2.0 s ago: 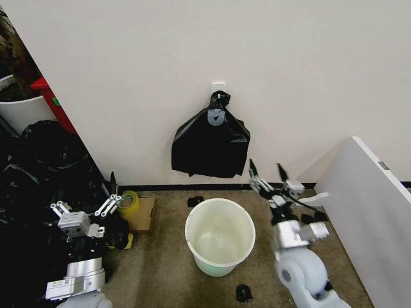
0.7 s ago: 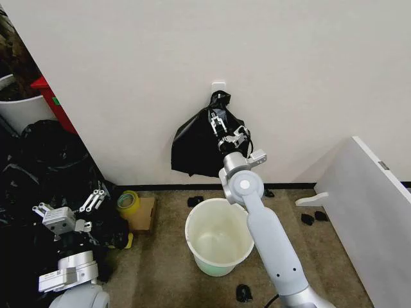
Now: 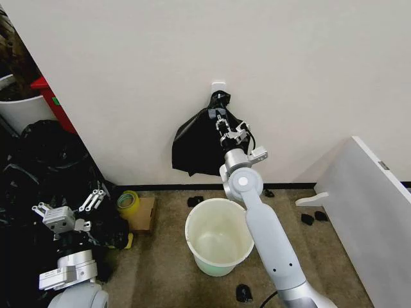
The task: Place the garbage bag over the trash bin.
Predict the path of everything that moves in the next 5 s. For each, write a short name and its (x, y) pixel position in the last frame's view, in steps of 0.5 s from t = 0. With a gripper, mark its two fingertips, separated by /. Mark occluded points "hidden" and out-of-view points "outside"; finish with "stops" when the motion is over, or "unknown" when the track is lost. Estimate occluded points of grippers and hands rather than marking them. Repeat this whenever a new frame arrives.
black garbage bag: (211, 141) (212, 141) (211, 145) (210, 154) (212, 156) (211, 154) (210, 153) (211, 153) (214, 152) (217, 152) (218, 153)
robot's left gripper: (47, 181)/(90, 172) (46, 182)/(89, 172) (46, 182)/(90, 173) (42, 183)/(87, 173) (41, 184)/(86, 174) (45, 185)/(88, 175) (53, 188)/(93, 179) (55, 189)/(94, 180) (53, 191)/(92, 181) (51, 190)/(91, 180) (49, 190)/(90, 179)
robot's right gripper: (218, 112)/(217, 111) (212, 145)/(212, 145) (209, 187)/(208, 187) (202, 213)/(201, 213) (205, 217)/(205, 217) (218, 213)/(211, 224) (237, 168)/(212, 181) (224, 160)/(207, 176) (231, 159)/(216, 174) (245, 157)/(233, 170) (246, 160)/(242, 164)

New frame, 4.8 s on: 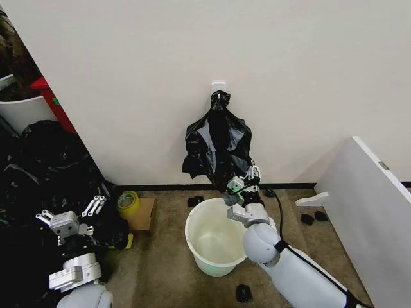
black garbage bag: (219, 153) (217, 153) (215, 150) (214, 147) (212, 144) (205, 146) (198, 155) (206, 160) (220, 175) (231, 196) (220, 202)
robot's left gripper: (49, 190)/(90, 180) (51, 186)/(92, 177) (128, 151)/(155, 158) (168, 144)/(190, 153) (181, 148)/(193, 152) (179, 149)/(180, 150) (164, 152)/(164, 152) (151, 152)/(151, 152) (176, 169)/(176, 169) (199, 196)/(199, 196) (182, 191)/(183, 191)
robot's right gripper: (248, 158)/(240, 166) (242, 160)/(242, 160) (219, 155)/(219, 155) (216, 154)/(216, 154) (216, 155)/(216, 155) (219, 161)/(219, 161) (226, 184)/(226, 184) (242, 179)/(242, 179) (259, 174)/(259, 174) (252, 190)/(252, 190) (236, 195)/(235, 195)

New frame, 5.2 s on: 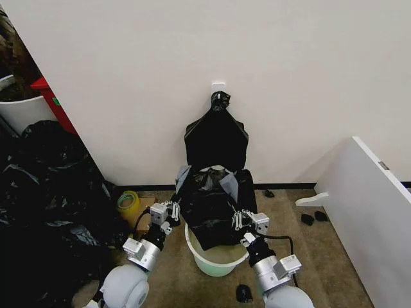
black garbage bag: (216, 205) (225, 212) (225, 214) (223, 219) (223, 223) (219, 232) (216, 240) (217, 245) (223, 245) (227, 244) (230, 243)
robot's left gripper: (181, 190)/(181, 190) (197, 209)/(197, 209) (188, 215)/(188, 215) (195, 235)/(195, 235) (204, 235)/(205, 235) (187, 241)/(187, 241) (178, 251)/(178, 251) (174, 255)/(174, 256) (179, 252)/(179, 252) stops
robot's right gripper: (231, 196)/(231, 196) (248, 213)/(248, 213) (244, 232)/(244, 232) (248, 239)/(248, 239) (252, 241)/(251, 241) (263, 249)/(263, 249) (263, 259)/(263, 259) (263, 259)/(263, 259) (265, 251)/(265, 251) (263, 249)/(263, 249) (267, 248)/(267, 248)

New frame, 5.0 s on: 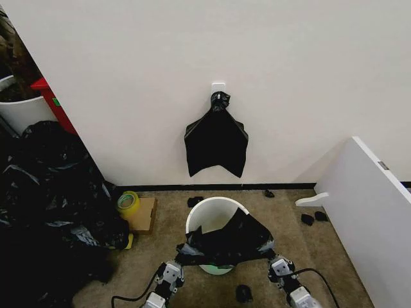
black garbage bag: (230, 243) (221, 248) (228, 251) (224, 250) (219, 251) (214, 252) stops
robot's left gripper: (180, 253)/(180, 253) (180, 257)/(180, 257) (181, 258)/(182, 258) (174, 256)/(178, 257) (144, 240)/(163, 248) (134, 236)/(160, 251) (139, 235)/(165, 249) (151, 231)/(177, 242) (155, 232)/(180, 245) (166, 217)/(184, 242) (181, 203)/(197, 234)
robot's right gripper: (267, 248)/(267, 248) (256, 252)/(256, 252) (265, 247)/(265, 248) (265, 242)/(260, 246) (268, 238)/(257, 259) (273, 239)/(260, 264) (282, 229)/(267, 252) (278, 207)/(256, 228) (254, 205)/(231, 232) (250, 204)/(231, 230) (255, 185)/(238, 205)

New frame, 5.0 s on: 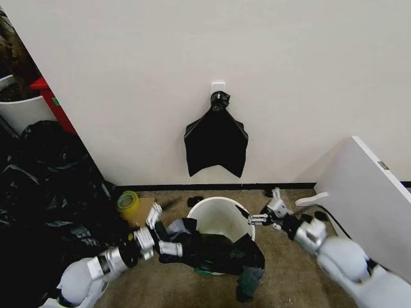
black garbage bag: (213, 253) (213, 253) (211, 249) (210, 244) (208, 239) (211, 234) (214, 228) (216, 225) (216, 223) (217, 222) (223, 221)
pale green trash bin: (220, 235) (220, 235) (222, 235) (225, 234) (227, 233) (231, 231) (235, 230) (237, 228) stops
robot's left gripper: (181, 203)/(197, 234) (120, 160)/(149, 160) (107, 170)/(138, 167) (102, 172)/(134, 167) (101, 173)/(132, 167) (99, 173)/(130, 167) (97, 177)/(129, 171) (101, 184)/(132, 177) (101, 187)/(132, 181) (106, 190)/(136, 184) (166, 211)/(190, 209)
robot's right gripper: (255, 185)/(238, 205) (235, 195)/(225, 214) (233, 196)/(228, 206) (239, 210)/(238, 211) (252, 220)/(252, 220) (268, 228)/(267, 227) (278, 235)/(267, 229) (242, 208)/(214, 210) (226, 214)/(209, 219) (230, 215)/(228, 215) (245, 210)/(245, 210)

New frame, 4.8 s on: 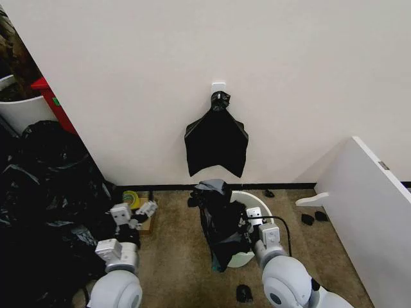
black garbage bag: (221, 222) (227, 220) (225, 223) (225, 225) (226, 226) (221, 219) (222, 205) (221, 198) (214, 195) (207, 193) (206, 187)
pale green trash bin: (238, 228) (238, 228) (238, 228) (238, 230) (238, 232) (226, 226) (216, 225) (212, 220) (207, 208) (202, 196) (201, 188)
robot's left gripper: (124, 196)/(150, 191) (190, 220)/(214, 220) (194, 218)/(217, 218) (202, 220)/(221, 221) (209, 224)/(217, 225) (200, 217)/(201, 217) (182, 200)/(183, 200) (195, 197)/(196, 198) (177, 173)/(178, 173) (169, 168)/(169, 168) (165, 171)/(166, 171)
robot's right gripper: (241, 210)/(241, 210) (248, 213)/(248, 213) (245, 217)/(245, 217) (244, 216)/(244, 216) (244, 217)/(244, 217) (245, 210)/(245, 210) (255, 186)/(255, 186) (270, 186)/(270, 186) (254, 220)/(254, 220) (239, 231)/(237, 231) (262, 206)/(245, 209)

